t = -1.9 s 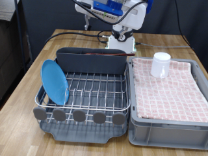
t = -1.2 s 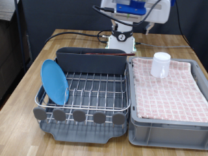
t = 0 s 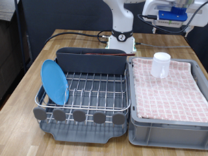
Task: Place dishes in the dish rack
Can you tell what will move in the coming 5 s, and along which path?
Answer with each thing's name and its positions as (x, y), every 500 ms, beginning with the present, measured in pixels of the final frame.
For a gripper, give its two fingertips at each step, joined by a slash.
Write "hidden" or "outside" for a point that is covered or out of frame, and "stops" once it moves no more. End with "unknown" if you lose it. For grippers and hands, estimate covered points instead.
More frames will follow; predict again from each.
white mug: (161, 65) (161, 65) (161, 65) (161, 65) (161, 65) (161, 65) (161, 65) (161, 63) (161, 57) (153, 53) (143, 50)
gripper: (156, 33)/(180, 36) (157, 48)/(179, 51) (157, 61)/(178, 63) (155, 66)/(176, 69) (153, 68)/(173, 72) (151, 70)/(171, 73) (155, 71)/(164, 73) (159, 71)/(161, 72) (160, 64)/(162, 64) (155, 51)/(157, 51) (149, 49)/(151, 50)

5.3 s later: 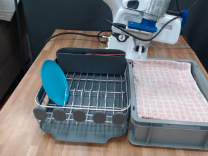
white mug: (137, 48) (126, 58) (124, 66) (130, 72) (129, 79) (129, 87) (127, 95) (125, 103) (123, 110) (120, 116) (119, 124)
gripper: (136, 51)/(138, 52) (125, 61)/(128, 61) (124, 69)/(126, 69) (128, 76)/(131, 76) (129, 82)/(132, 82) (129, 89)/(131, 90) (126, 99)/(129, 99) (124, 107)/(126, 108) (121, 114)/(123, 115) (118, 118)/(121, 118) (114, 118)/(128, 121)

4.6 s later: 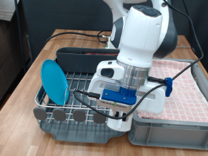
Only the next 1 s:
white mug: (120, 118) (118, 125) (118, 126)
gripper: (118, 118)/(121, 119) (113, 117)/(133, 120) (120, 109)/(150, 112)

